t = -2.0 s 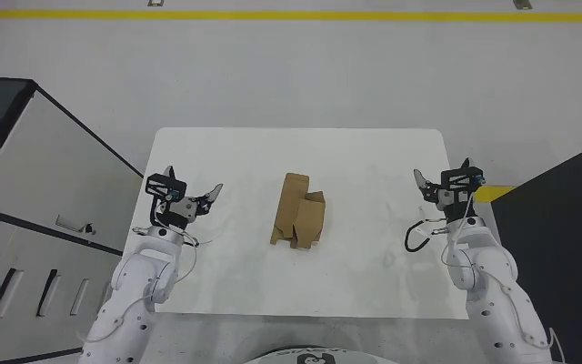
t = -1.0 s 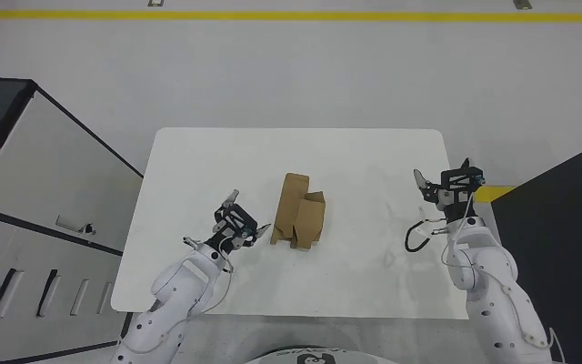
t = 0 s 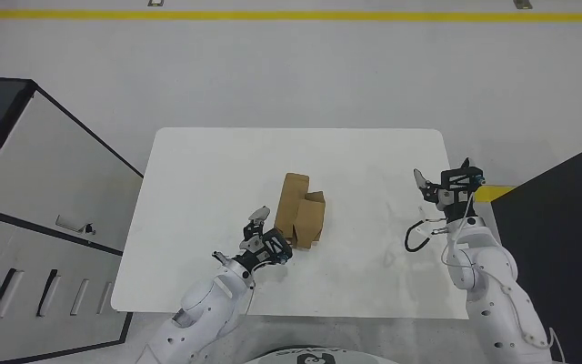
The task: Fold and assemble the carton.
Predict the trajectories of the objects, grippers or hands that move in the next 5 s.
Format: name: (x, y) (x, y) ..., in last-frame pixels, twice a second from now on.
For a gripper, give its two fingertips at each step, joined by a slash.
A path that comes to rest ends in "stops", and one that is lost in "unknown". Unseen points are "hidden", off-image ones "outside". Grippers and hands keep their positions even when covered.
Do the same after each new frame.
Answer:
brown cardboard carton: (299, 212) (299, 212) (299, 212) (299, 212) (299, 212) (299, 211) (299, 209) (298, 206) (299, 198) (304, 197) (319, 192)
robot's left gripper: (261, 205)/(292, 245) (273, 210)/(302, 249) (270, 209)/(299, 245) (268, 209)/(295, 243) (270, 208)/(297, 241) (273, 208)/(293, 232) (279, 210)/(294, 227) (285, 214)/(287, 217) (284, 201)/(284, 202) (285, 201)/(286, 202) (288, 200)/(289, 200)

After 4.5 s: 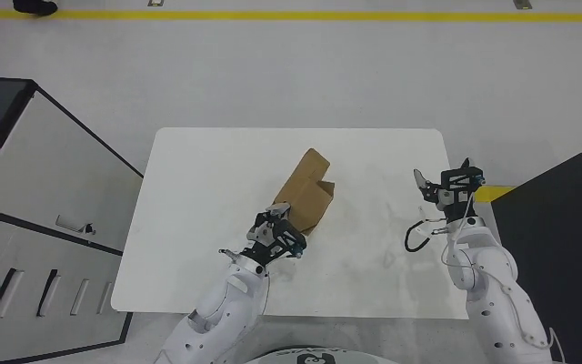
brown cardboard carton: (304, 197) (319, 192) (321, 186) (309, 185) (311, 188) (313, 191) (300, 184) (278, 171) (271, 169) (267, 162) (285, 178)
robot's left gripper: (285, 201)/(286, 202) (288, 200)/(289, 200) (286, 198)/(286, 198) (270, 198)/(270, 199) (265, 195)/(265, 196) (266, 199)/(266, 199) (270, 201)/(270, 202) (275, 202)/(275, 202) (263, 200)/(263, 200) (263, 198)/(263, 198) (275, 207)/(275, 207)

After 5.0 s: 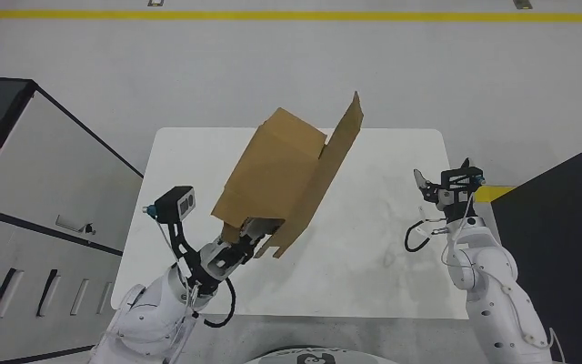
brown cardboard carton: (285, 178) (339, 211) (340, 197) (347, 191) (345, 185) (341, 185) (334, 190) (326, 184) (322, 184) (321, 187) (316, 177)
robot's left gripper: (275, 207)/(275, 207) (291, 213)/(291, 214) (288, 201)/(289, 202) (296, 194)/(296, 195) (298, 187)/(298, 188) (299, 182)/(299, 183) (301, 189)/(302, 190) (301, 186)/(301, 186) (299, 191)/(299, 191) (296, 180)/(296, 180) (288, 166)/(289, 166)

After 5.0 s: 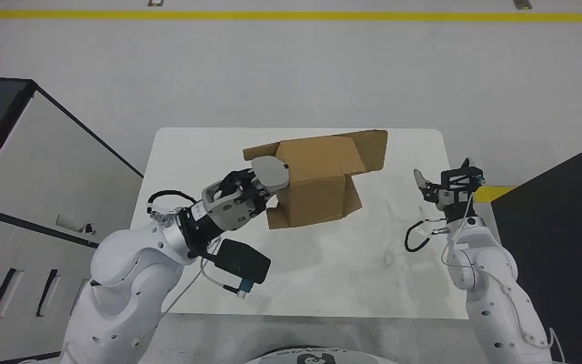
brown cardboard carton: (316, 177) (313, 177) (310, 177) (307, 176) (307, 174) (306, 173) (304, 174) (304, 176) (308, 181) (313, 185) (319, 188)
robot's right gripper: (411, 172)/(471, 163) (411, 172)/(471, 163) (400, 181)/(454, 161) (388, 200)/(431, 169) (389, 219)/(414, 181) (378, 231)/(393, 194) (369, 232)/(371, 204) (383, 227)/(359, 214) (413, 202)/(361, 215) (428, 166)/(368, 194) (399, 158)/(350, 190)

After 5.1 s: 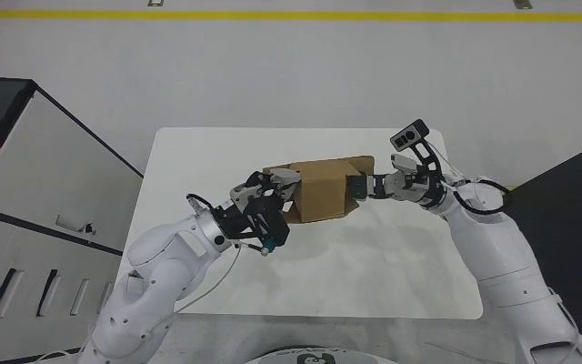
brown cardboard carton: (320, 188) (318, 189) (317, 188) (317, 188) (318, 188) (319, 189) (325, 185) (327, 180) (329, 175) stops
robot's left gripper: (299, 172)/(300, 172) (298, 171)/(298, 171) (296, 169)/(296, 170) (296, 169)/(296, 170) (294, 169)/(295, 169) (262, 133)/(293, 179) (227, 115)/(273, 174) (250, 134)/(251, 136) (268, 145)/(269, 146) (283, 153)/(283, 154) (292, 172)/(292, 172)
robot's right gripper: (394, 159)/(346, 188) (379, 184)/(340, 193) (354, 200)/(333, 194) (332, 205)/(324, 193) (323, 196)/(322, 195) (328, 192)/(328, 192) (338, 188)/(338, 187) (348, 182)/(348, 182) (352, 177)/(351, 177) (351, 175)/(350, 174) (347, 174)/(347, 174)

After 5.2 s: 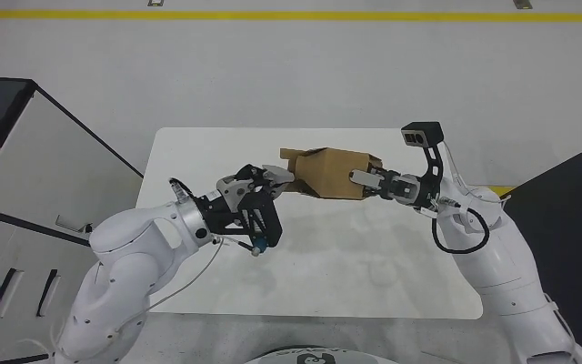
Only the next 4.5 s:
brown cardboard carton: (330, 173) (332, 177) (333, 179) (333, 181) (334, 183) (332, 182) (335, 182) (339, 182) (341, 181) (344, 181)
robot's left gripper: (292, 171)/(292, 171) (294, 173)/(294, 173) (292, 173)/(292, 173) (292, 174)/(293, 175) (292, 174)/(292, 174) (295, 174)/(295, 175) (291, 175)/(292, 176) (297, 179)/(297, 180) (303, 184)/(304, 185) (309, 186)/(310, 187)
robot's right gripper: (347, 176)/(346, 176) (348, 181)/(347, 181) (348, 183)/(347, 183) (345, 187)/(345, 187) (344, 188)/(343, 188) (345, 185)/(344, 185) (349, 185)/(349, 185) stops

